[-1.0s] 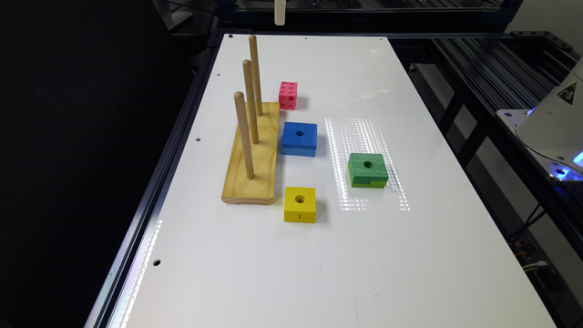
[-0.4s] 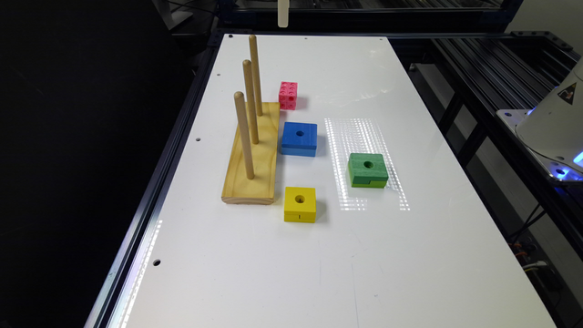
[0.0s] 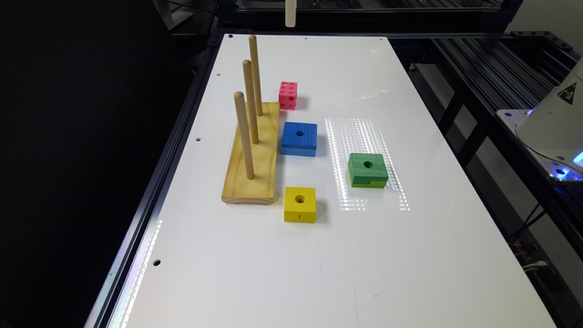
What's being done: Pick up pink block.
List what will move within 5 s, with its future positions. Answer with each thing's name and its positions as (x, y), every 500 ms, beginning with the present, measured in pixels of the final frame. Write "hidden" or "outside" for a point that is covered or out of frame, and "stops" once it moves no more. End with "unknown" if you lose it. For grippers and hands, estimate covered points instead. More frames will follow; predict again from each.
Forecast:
gripper: (283, 12) (298, 7) (297, 25) (294, 46) (290, 61) (291, 74) (291, 85) (287, 92) (287, 98) (287, 97) (286, 93)

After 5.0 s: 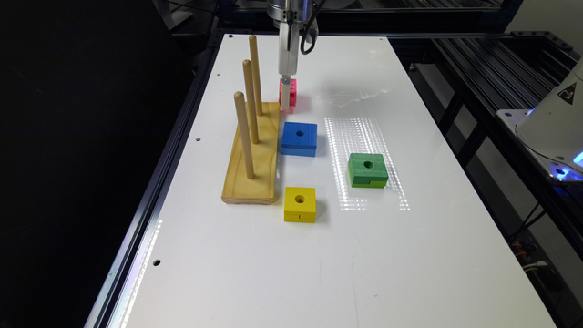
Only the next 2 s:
pink block: (288, 93) (287, 82) (288, 61) (290, 46) (291, 31)
gripper: (286, 93) (285, 83) (286, 64) (286, 50) (288, 36)

